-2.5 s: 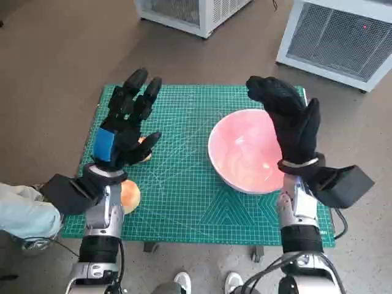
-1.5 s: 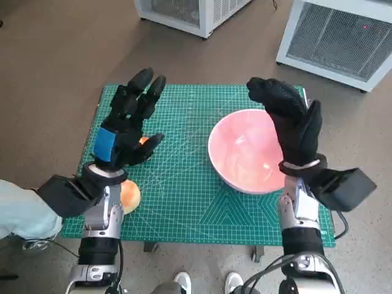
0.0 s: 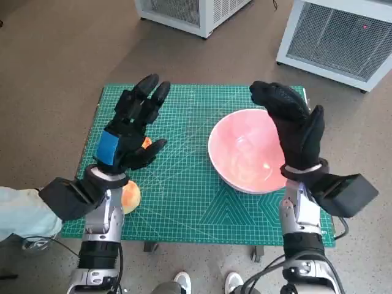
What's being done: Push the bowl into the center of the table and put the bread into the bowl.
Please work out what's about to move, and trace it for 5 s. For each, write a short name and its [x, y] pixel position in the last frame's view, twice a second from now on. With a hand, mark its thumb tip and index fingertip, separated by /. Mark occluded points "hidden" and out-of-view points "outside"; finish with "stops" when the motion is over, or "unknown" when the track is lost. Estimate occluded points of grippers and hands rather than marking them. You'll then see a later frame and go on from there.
pink bowl: [255, 151] [255, 151] [255, 151] [255, 151] [255, 151] [246, 153] [233, 154] [215, 152] [207, 151] stops
left robot hand: [165, 141]/[168, 83] [166, 142]/[168, 83] [167, 142]/[170, 84] [167, 142]/[169, 83] [166, 141]/[167, 83] [164, 144]/[165, 86] [162, 147]/[162, 89] [158, 150]/[157, 92] [154, 150]/[152, 93] [153, 148]/[151, 91] [155, 143]/[154, 85]
right robot hand: [320, 106]/[254, 83] [350, 107]/[287, 81] [386, 109]/[332, 80] [383, 116]/[336, 95] [357, 121]/[323, 108] [339, 119]/[307, 108] [323, 115]/[291, 104] [308, 104]/[275, 94] [303, 98]/[270, 90] [311, 85]/[277, 76] [317, 78]/[274, 63]

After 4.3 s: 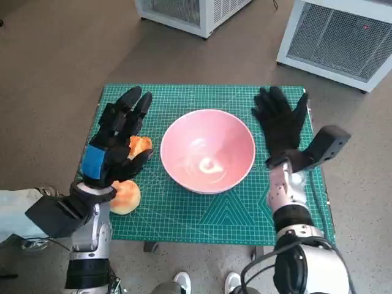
oblong ridged bread: [129, 148] [129, 148] [129, 148] [129, 148] [129, 148] [129, 148] [129, 148] hidden hidden hidden [132, 134]
left robot hand: [153, 151]/[150, 93] [154, 145]/[153, 88] [156, 141]/[156, 81] [144, 140]/[146, 76] [120, 149]/[124, 83] [116, 158]/[126, 102] [123, 159]/[139, 113] [126, 159]/[141, 119] [126, 159]/[138, 131] [126, 154]/[138, 129] [127, 147]/[139, 123]
right robot hand: [306, 94]/[274, 86] [318, 72]/[281, 59] [317, 87]/[264, 69] [317, 96]/[253, 74] [318, 96]/[253, 73] [316, 96]/[252, 74] [317, 96]/[254, 73] [316, 97]/[255, 74] [317, 99]/[256, 76] [315, 99]/[254, 76] [313, 100]/[252, 77]
human hand: outside outside outside outside outside outside outside [7, 114]/[17, 119] [24, 69]/[35, 73] [19, 68]/[30, 71] [8, 80]/[18, 84]

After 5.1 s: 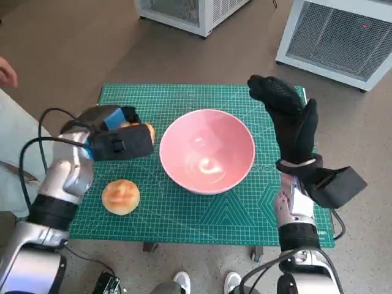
oblong ridged bread: [132, 134] [134, 110] [157, 107] [196, 131] [200, 151] [205, 154] [207, 150] [202, 162] [203, 159] stops
left robot hand: [127, 146]/[140, 122] [127, 124]/[145, 93] [145, 122]/[171, 86] [178, 142]/[211, 113] [184, 152]/[218, 121] [174, 159]/[208, 115] [149, 166]/[182, 104] [113, 181]/[138, 116] [100, 201]/[137, 149] [111, 207]/[140, 164] [119, 207]/[141, 172]
right robot hand: [312, 100]/[252, 77] [313, 100]/[252, 78] [315, 101]/[253, 79] [314, 105]/[254, 83] [317, 107]/[256, 84] [317, 108]/[257, 84] [314, 109]/[256, 85] [309, 108]/[251, 86] [306, 108]/[247, 88] [306, 107]/[247, 88] [311, 107]/[250, 87]
human hand: [6, 83]/[15, 86] [32, 85]/[43, 91] [40, 94]/[50, 100] [37, 107]/[45, 112] [39, 108]/[48, 114] [42, 111]/[51, 117] [45, 114]/[54, 121] [47, 114]/[57, 121] [38, 136]/[47, 142] [30, 149]/[37, 154] [24, 141]/[32, 146]

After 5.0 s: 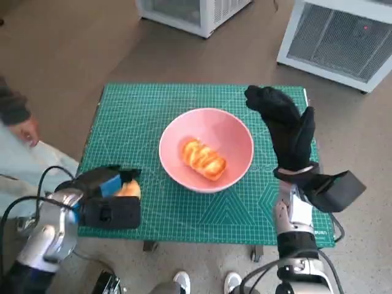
round bread bun: [121, 196] [121, 191] [122, 189] [123, 140] [158, 126] [193, 132] [203, 140] [214, 159] [221, 167] stops
left robot hand: [119, 207]/[141, 172] [119, 204]/[139, 175] [118, 203]/[139, 177] [112, 159]/[138, 123] [147, 146]/[177, 108] [181, 148]/[214, 115] [187, 153]/[225, 120] [193, 168]/[227, 120] [197, 154]/[213, 81] [186, 146]/[195, 74] [175, 138]/[177, 68]
right robot hand: [311, 107]/[250, 87] [311, 108]/[250, 88] [312, 105]/[251, 86] [307, 108]/[247, 89] [309, 108]/[249, 90] [311, 109]/[251, 90] [320, 110]/[258, 89] [326, 111]/[264, 88] [334, 109]/[270, 83] [331, 106]/[267, 79] [329, 103]/[263, 75]
human hand: [24, 141]/[32, 146] [28, 123]/[37, 129] [18, 115]/[28, 121] [15, 121]/[26, 127] [22, 127]/[34, 135] [19, 131]/[29, 138] [29, 126]/[38, 133] [34, 124]/[44, 129] outside outside outside

